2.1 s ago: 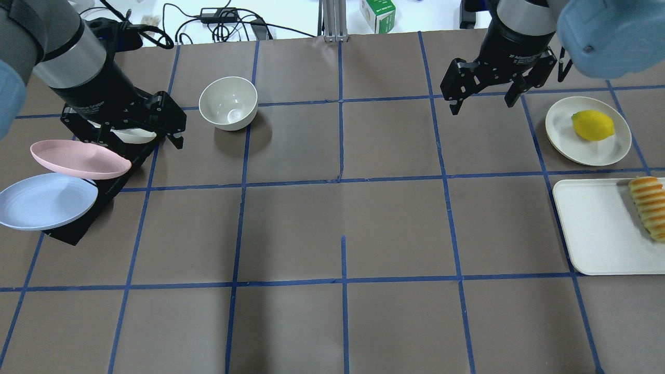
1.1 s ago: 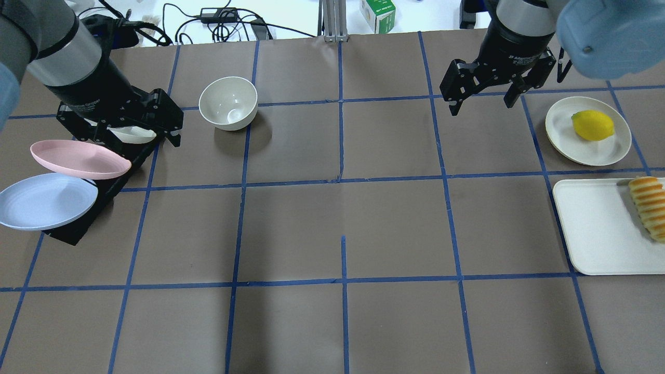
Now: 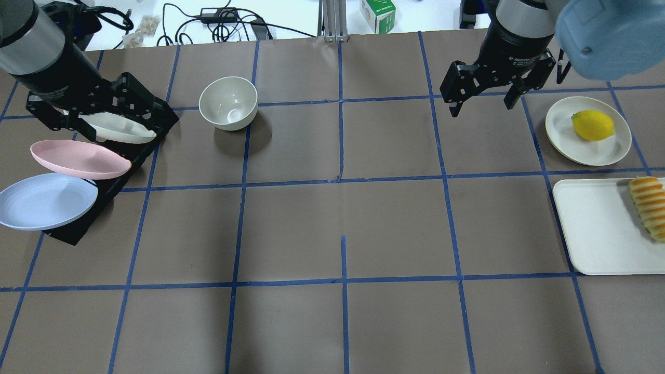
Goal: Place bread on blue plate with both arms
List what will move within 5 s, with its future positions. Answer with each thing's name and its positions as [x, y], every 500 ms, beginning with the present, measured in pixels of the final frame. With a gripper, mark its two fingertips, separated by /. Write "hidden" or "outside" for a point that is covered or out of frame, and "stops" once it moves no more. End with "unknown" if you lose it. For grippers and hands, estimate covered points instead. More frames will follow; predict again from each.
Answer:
blue plate: [46, 202] [46, 202] [46, 202] [46, 202] [46, 202] [46, 202] [46, 202] [46, 202] [46, 202] [40, 202] [27, 198]
robot's left gripper: [92, 140]/[145, 129] [45, 139]/[99, 123] outside/[30, 137] outside outside outside outside/[6, 196] outside/[14, 200] outside/[6, 208] outside outside
robot's right gripper: [454, 113]/[504, 106] [454, 113]/[505, 106] [456, 113]/[507, 107] [454, 111]/[508, 108] [454, 113]/[507, 109] [454, 115]/[507, 111] [453, 115]/[507, 112] [453, 115]/[507, 112] [462, 117]/[515, 113] [524, 130]/[574, 123] [606, 170]/[652, 166]

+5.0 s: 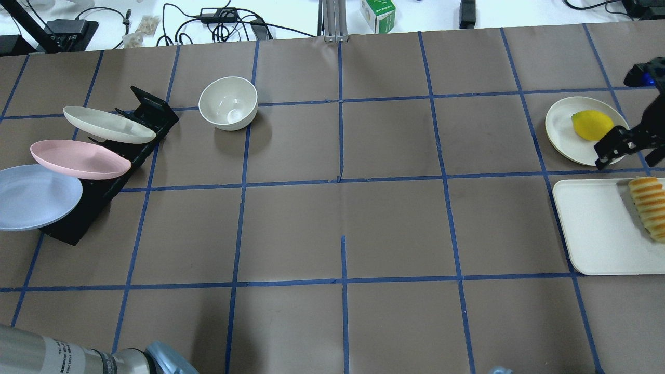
blue plate: [29, 197] [8, 199] [6, 189] [70, 144] [176, 117] [279, 126] [322, 151] [343, 166] [350, 177] [351, 183] [351, 183]
ridged golden bread: [652, 209] [652, 209] [652, 209] [652, 209] [652, 209] [653, 209] [657, 205] [660, 192] [630, 177] [580, 162] [525, 160]
robot's left gripper: outside outside outside [0, 148]/[0, 148] [139, 113]/[139, 113] [238, 134]/[238, 134] [287, 158]/[287, 158] [305, 171]/[305, 171] [312, 181]/[312, 181] [305, 184]/[320, 176] [258, 154]/[294, 141]
robot's right gripper: [600, 166]/[647, 162] [641, 202]/outside [652, 208]/outside [645, 209]/outside [637, 205]/outside [643, 205]/[655, 203] [652, 202]/[657, 201] [658, 191]/[663, 190] [620, 170]/[625, 168] [572, 157]/[577, 156] [508, 155]/[513, 154]

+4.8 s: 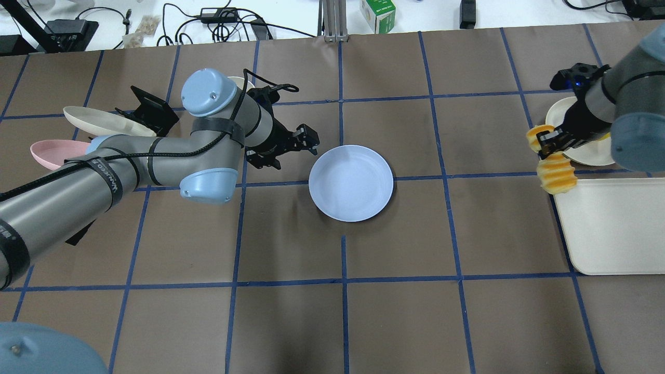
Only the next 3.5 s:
ridged golden bread: [552, 159] [480, 162] [394, 171] [377, 173] [364, 176] stops
robot's left gripper: [281, 168]/[312, 155] [209, 131]/[250, 121] [136, 124]/[185, 112] [123, 139]/[176, 127] [129, 160]/[183, 149] [132, 156]/[187, 148] [120, 142]/[176, 134] [121, 143]/[177, 135]
robot's right gripper: [541, 156]/[546, 155] [445, 160]/[450, 159] [371, 169]/[376, 169] [357, 174]/[362, 174] [348, 164]/[376, 166] [386, 121]/[429, 120] [448, 109]/[502, 103] [451, 102]/[507, 96]

